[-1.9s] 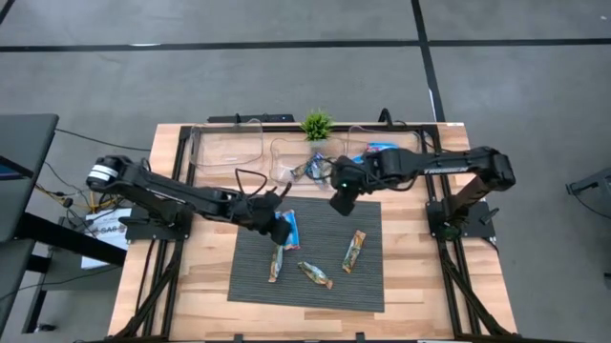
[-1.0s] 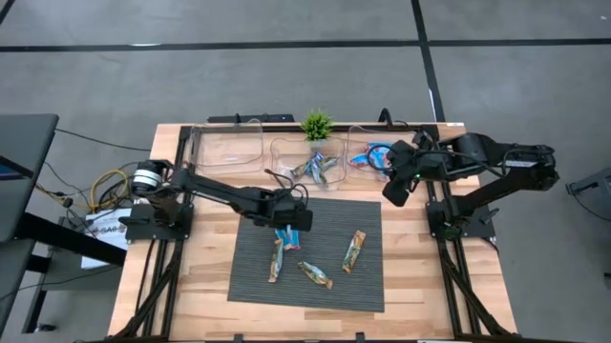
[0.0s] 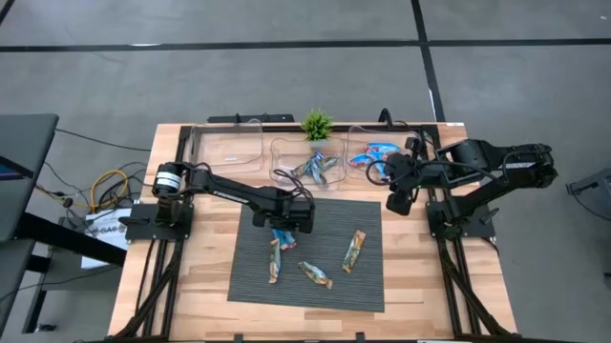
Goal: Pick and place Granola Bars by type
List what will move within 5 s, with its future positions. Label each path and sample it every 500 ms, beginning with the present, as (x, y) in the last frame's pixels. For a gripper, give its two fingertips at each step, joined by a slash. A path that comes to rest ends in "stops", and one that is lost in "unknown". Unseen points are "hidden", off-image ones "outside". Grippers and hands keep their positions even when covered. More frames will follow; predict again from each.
blue granola bar: (288, 230) hidden hidden (355, 141) (354, 141) (349, 132) (351, 123) (353, 119) (358, 121) (381, 121) (398, 124)
robot's left gripper: (288, 227)/(289, 227) (319, 201)/(319, 201) (344, 152)/(344, 152) (360, 137)/(360, 137) (357, 139)/(357, 140) (350, 126)/(350, 126) (353, 115)/(354, 115) (357, 114)/(357, 115) (355, 113)/(358, 116) (356, 120)/(358, 125) (340, 147)/(342, 152)
robot's right gripper: (382, 179)/(385, 171) (380, 178)/(382, 170) (377, 154)/(381, 147) (383, 128)/(390, 123) (381, 128)/(387, 124) (361, 131)/(367, 128) (346, 135)/(350, 128) (347, 132)/(348, 129) (350, 130)/(350, 130) (389, 132)/(390, 132) (403, 140)/(405, 139)

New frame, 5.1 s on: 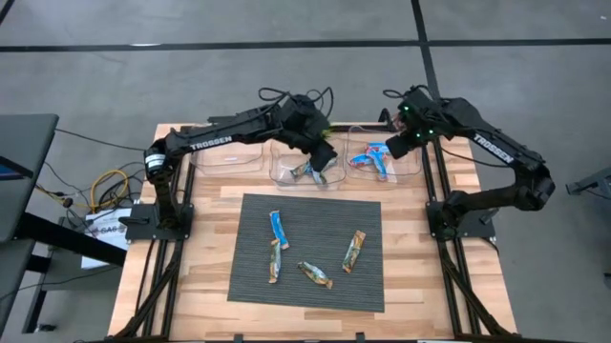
blue granola bar: (399, 127) (391, 142) (386, 150) stops
robot's left gripper: (334, 149)/(337, 155) (334, 152)/(338, 158) (315, 166)/(317, 171) (284, 218)/(288, 221) (271, 257)/(276, 258) (269, 261)/(277, 263) (268, 260)/(278, 262) (271, 262)/(277, 263) (278, 259)/(280, 260) (269, 207)/(270, 208) (230, 154)/(232, 154)
robot's right gripper: (404, 144)/(405, 143) (395, 142)/(400, 139) (384, 154)/(390, 147) (379, 197)/(382, 190) (376, 218)/(378, 210) (377, 223)/(378, 215) (375, 246)/(372, 238) (375, 244)/(371, 236) (373, 242)/(370, 234) (363, 229)/(361, 220) (346, 180)/(349, 173)

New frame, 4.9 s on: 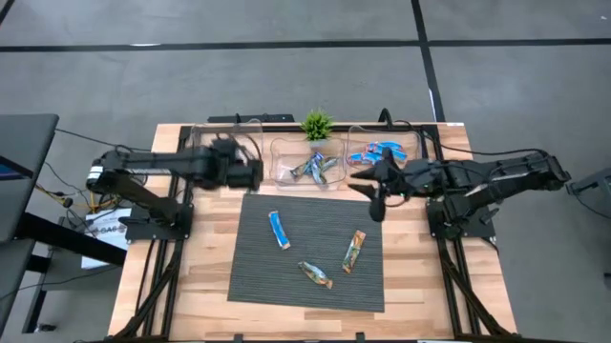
green and brown granola bar: hidden (229, 131) (235, 144) (236, 147) (236, 150) stops
robot's left gripper: (237, 166)/(238, 166) (228, 131)/(229, 131) (227, 137)/(232, 138) (256, 144)/(264, 146) (275, 197)/(283, 198) (276, 236)/(285, 236) (276, 235)/(287, 232) (275, 237)/(284, 235) (279, 237)/(281, 237) (280, 233)/(282, 232) (260, 201)/(262, 200)
robot's right gripper: (348, 186)/(350, 177) (345, 176)/(347, 168) (345, 174)/(348, 166) (346, 176)/(349, 168) (350, 200)/(350, 192) (357, 216)/(355, 208) (360, 225)/(358, 217) stops

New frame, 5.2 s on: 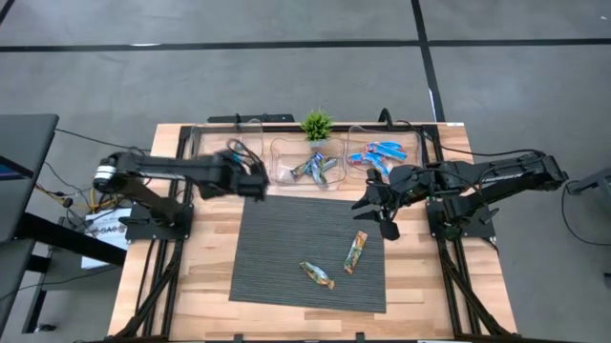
blue granola bar: hidden (216, 134) (218, 131) (217, 138) (216, 152) stops
robot's left gripper: (238, 179)/(240, 178) (214, 144)/(216, 144) (216, 129)/(218, 129) (217, 133)/(222, 132) (217, 132)/(225, 132) (255, 143)/(263, 143) (290, 190)/(296, 192) (318, 262)/(319, 268) (318, 264)/(318, 270) (317, 258)/(317, 270) (311, 261)/(308, 276)
robot's right gripper: (354, 218)/(352, 210) (346, 176)/(349, 169) (346, 170)/(349, 162) (346, 170)/(349, 163) (346, 170)/(349, 163) (347, 172)/(349, 165) (355, 196)/(356, 188) (380, 231)/(378, 223) (394, 251)/(391, 243) stops

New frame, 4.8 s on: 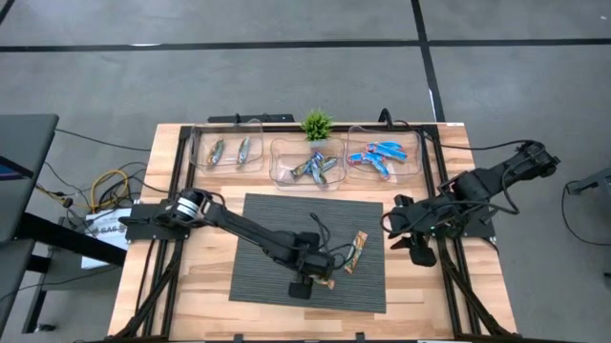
green and brown granola bar: (317, 274) (316, 273) (325, 266) hidden hidden hidden hidden (222, 157) hidden hidden (223, 157)
robot's left gripper: (314, 262)/(311, 277) (309, 264)/(307, 273) (321, 263)/(321, 267) (308, 211)/(309, 214) (255, 152)/(257, 153) (217, 148)/(220, 149) (215, 140)/(218, 141) (225, 139)/(234, 140) (254, 152)/(262, 154) (281, 173)/(288, 176) (318, 201)/(322, 203)
robot's right gripper: (392, 248)/(390, 240) (392, 248)/(390, 239) (389, 253)/(385, 245) (375, 237)/(372, 228) (367, 210)/(365, 201) (361, 186)/(361, 178) (361, 170)/(363, 163) (361, 171)/(363, 163) (363, 175)/(364, 168) (364, 176)/(365, 169) (376, 197)/(375, 189)

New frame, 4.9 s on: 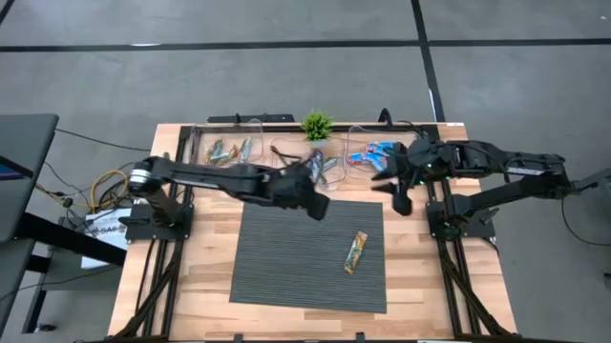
green and brown granola bar: (355, 252) (355, 252) (355, 252) (355, 252) (355, 252) (355, 252) (355, 252) (355, 252) (355, 253) (350, 252) (341, 247)
robot's left gripper: (312, 194)/(316, 197) (344, 233)/(348, 235) (348, 254)/(357, 259) (349, 256)/(360, 263) (345, 247)/(354, 254) (312, 224)/(319, 232) (296, 233)/(300, 240) (277, 232)/(278, 236) (271, 238)/(272, 243) stops
robot's right gripper: (371, 188)/(371, 180) (394, 220)/(391, 212) (395, 222)/(392, 214) (395, 221)/(392, 213) (394, 222)/(391, 214) (390, 226)/(392, 221) (376, 225)/(381, 222) (362, 243)/(368, 242) (352, 258)/(362, 255) (348, 259)/(361, 256) (349, 253)/(351, 252)

